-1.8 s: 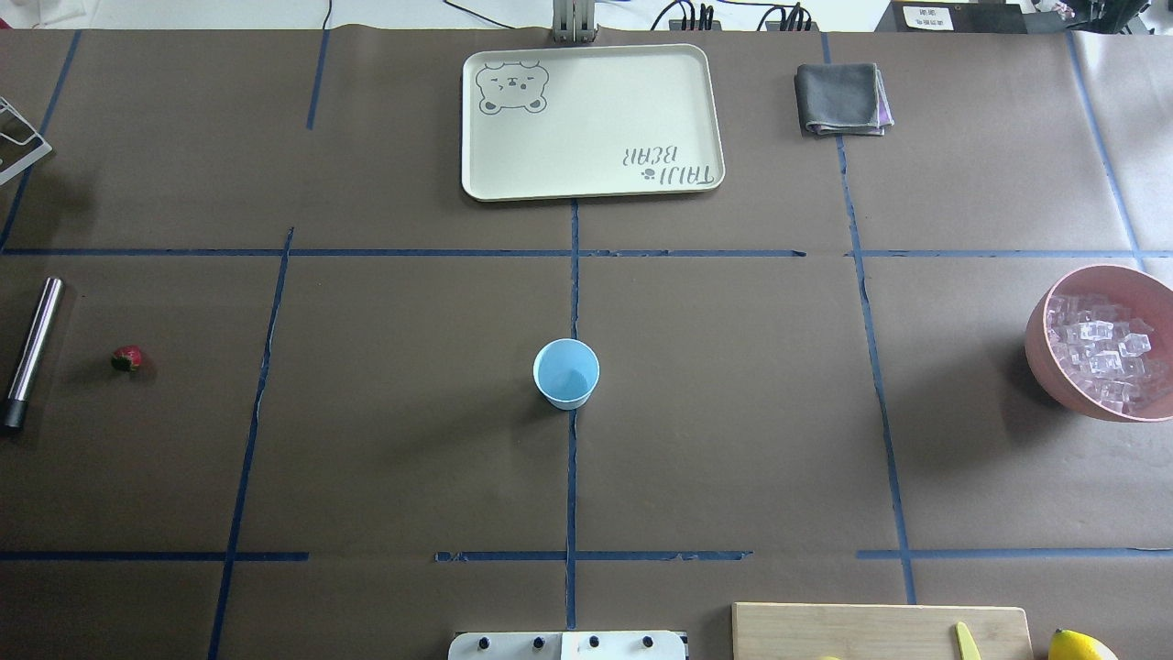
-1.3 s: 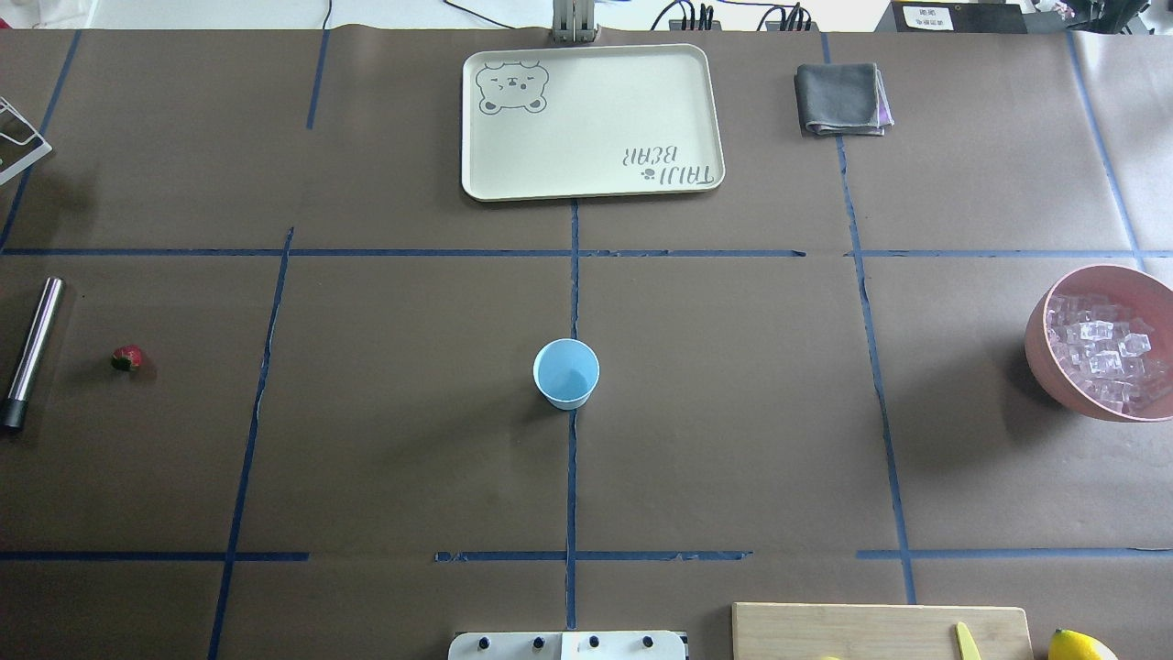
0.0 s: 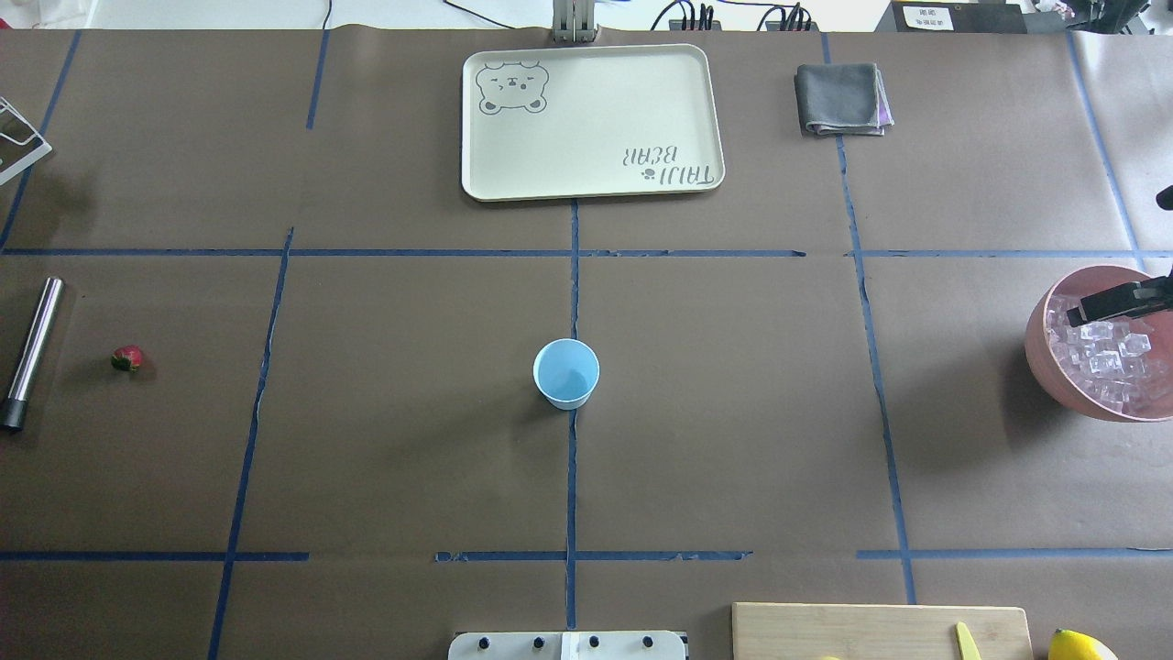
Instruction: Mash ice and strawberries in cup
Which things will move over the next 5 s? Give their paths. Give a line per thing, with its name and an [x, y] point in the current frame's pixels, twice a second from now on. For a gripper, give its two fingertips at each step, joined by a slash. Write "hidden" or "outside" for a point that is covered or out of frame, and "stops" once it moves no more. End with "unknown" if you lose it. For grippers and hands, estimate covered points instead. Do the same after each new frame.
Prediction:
clear ice cube: [1096, 332] [1096, 332] [1096, 332] [1096, 333] [1096, 336] [1094, 337] [1094, 337] [1025, 310] [946, 278] [857, 254] hidden
robot's right gripper: [1071, 319]/[1127, 312] [1062, 329]/[1112, 320] [1065, 335]/[1110, 326] [1072, 339]/[1111, 331] [1075, 342]/[1112, 335] [1077, 340]/[1105, 335] [1082, 338]/[1097, 335] [1080, 316]/[1097, 313] [1007, 252]/[1025, 249] [833, 255]/[853, 253] [637, 305]/[658, 306]

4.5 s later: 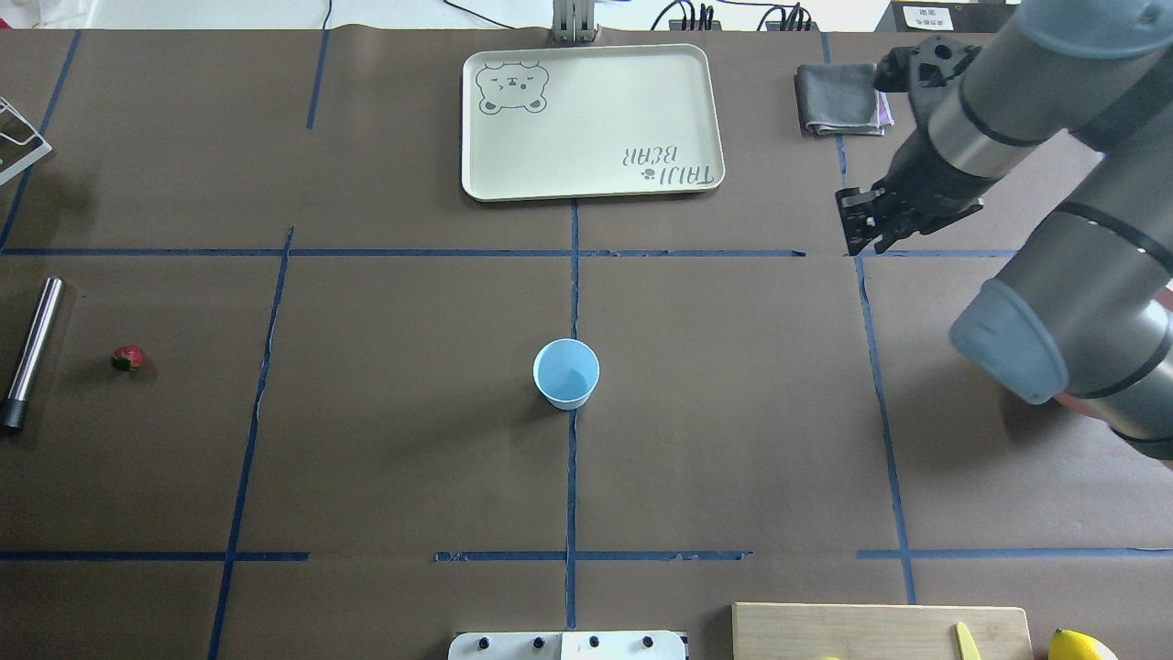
clear ice cube: [872, 249] hidden hidden hidden [566, 378] stops
robot's right gripper: [848, 250]/[868, 249] [651, 302]/[671, 303] [542, 344]/[562, 346] [552, 356]/[573, 358] [535, 352]/[601, 357] [614, 325]/[691, 325] [823, 285]/[899, 275] [997, 308]/[1069, 293] [1053, 339]/[1126, 325] [1064, 350]/[1134, 336] [1071, 357]/[1139, 345]

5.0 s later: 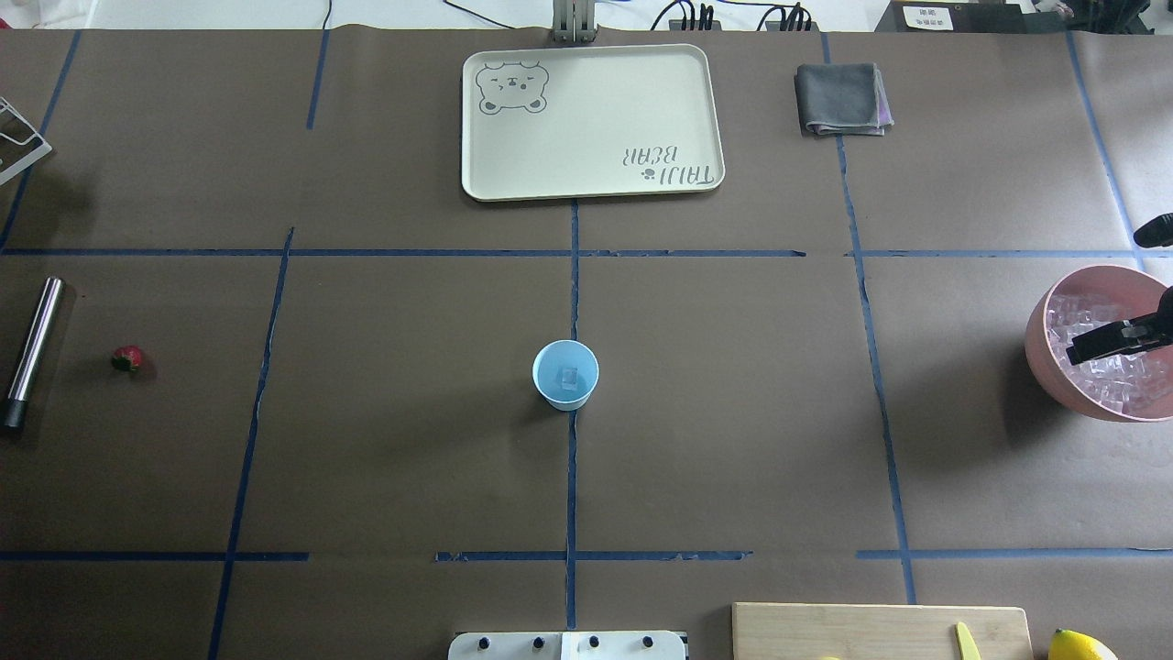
clear ice cube: [1103, 363] [1103, 363] [1103, 363] [1103, 363] [1102, 365] [1100, 368] [1101, 367] [1095, 347] [941, 315] [787, 282] [618, 276]
robot's right gripper: [1071, 357]/[1139, 345] [1073, 358]/[1138, 348] [1072, 363]/[1134, 354] [1068, 369]/[1125, 360] [1071, 370]/[1121, 363] [1079, 374]/[1118, 368] [1091, 375]/[1107, 372] [1088, 348]/[1105, 346] [1000, 273]/[1018, 272] [808, 263]/[828, 262] [606, 277]/[626, 278]

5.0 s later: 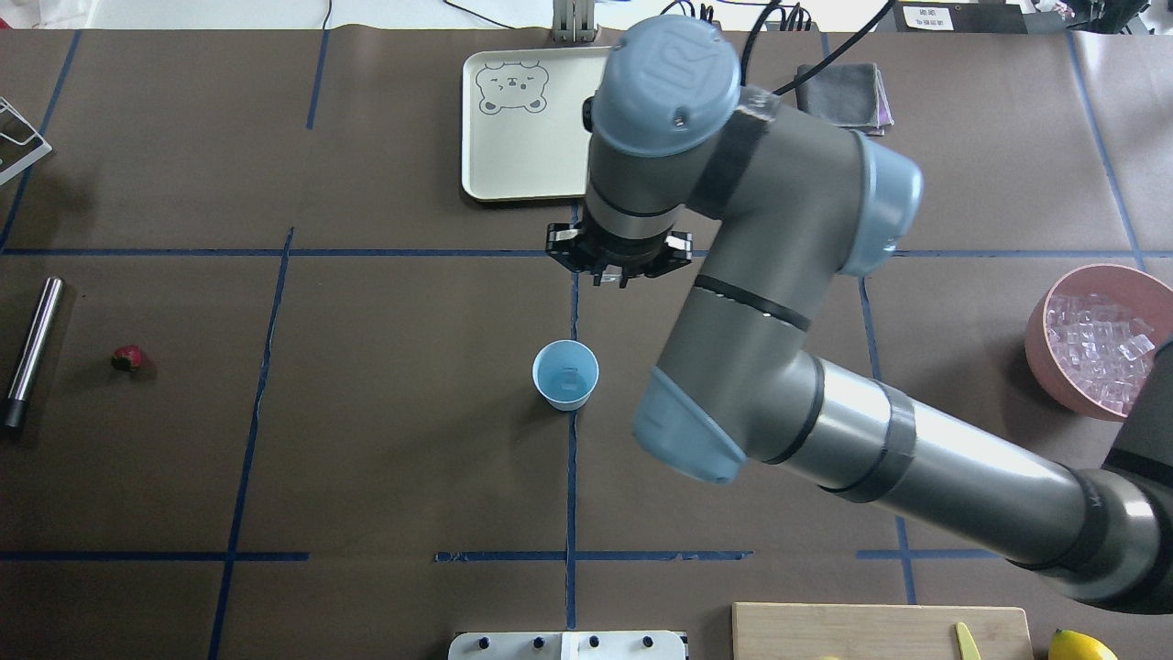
clear ice cube: [610, 277] [556, 321] [559, 364] [568, 375] stops
robot's right gripper: [601, 278]/[620, 279] [542, 323]/[560, 324] [555, 361]/[572, 361] [550, 364]/[582, 364] [529, 359]/[603, 361] [580, 326]/[656, 328] [780, 271]/[857, 259] [998, 271]/[1066, 251] [1099, 328]/[1158, 304] [1115, 361]/[1170, 333] [1121, 378]/[1169, 350]

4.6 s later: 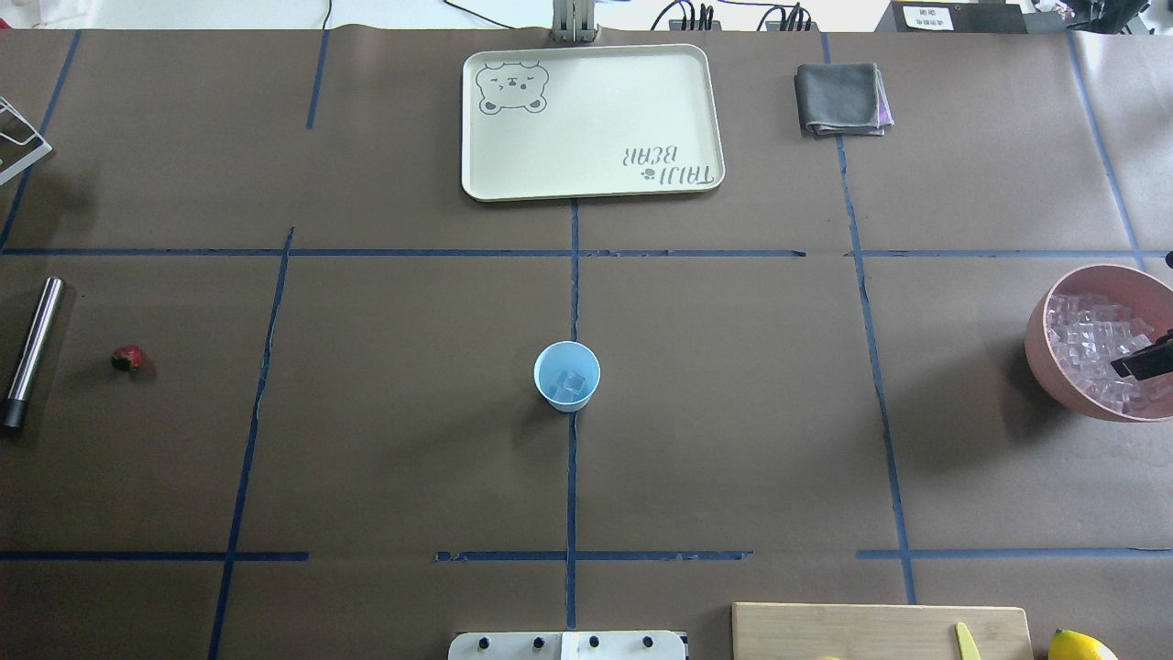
robot's right gripper: [1117, 367]/[1170, 338] [1122, 379]/[1169, 351] [1130, 373]/[1144, 364] [1142, 364]/[1144, 363] [1130, 362]/[1165, 345] [1118, 353]/[1167, 332] [1113, 350]/[1159, 331] [1118, 355]/[1161, 338] [1118, 354]/[1154, 339] [1119, 353]/[1148, 341] [1124, 349]/[1138, 343]

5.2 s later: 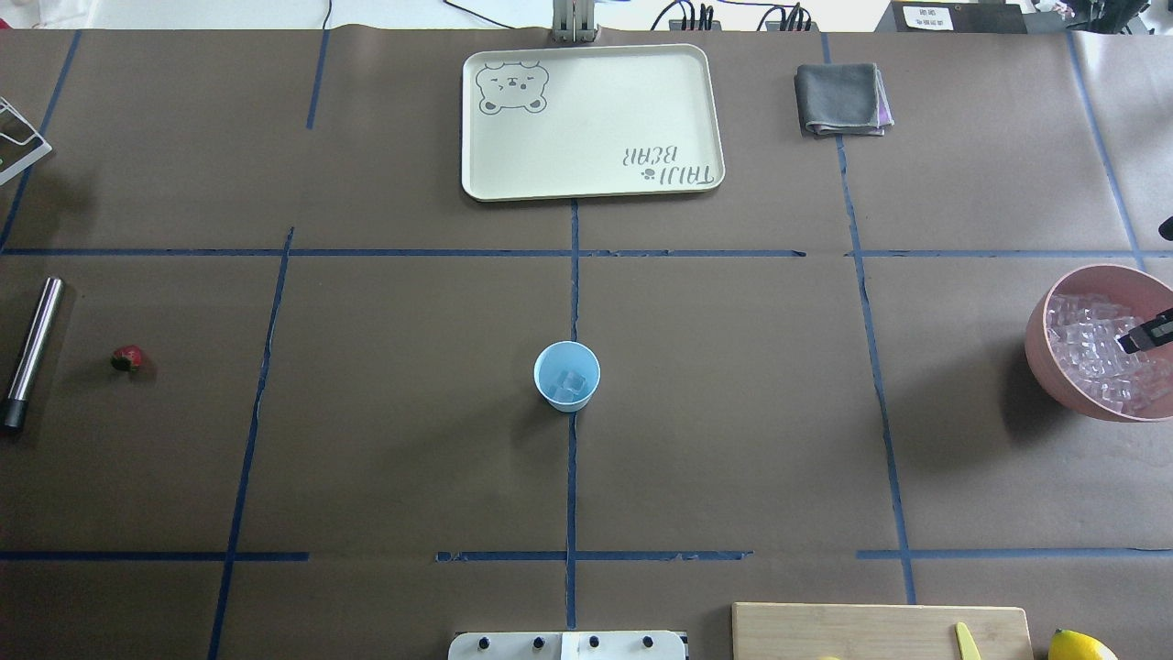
clear ice cube: [1127, 343] [1068, 272] [885, 279] [686, 296] [555, 316] [562, 367] [566, 377] stops
robot's right gripper: [1124, 345]/[1138, 339] [1071, 277]/[1089, 272] [826, 254]/[846, 253] [630, 275]/[649, 277] [541, 327]/[560, 329] [553, 362]/[570, 364] [544, 367]/[588, 371] [531, 350]/[605, 358] [613, 271]/[688, 273] [825, 177]/[899, 166] [1056, 180]/[1122, 157]

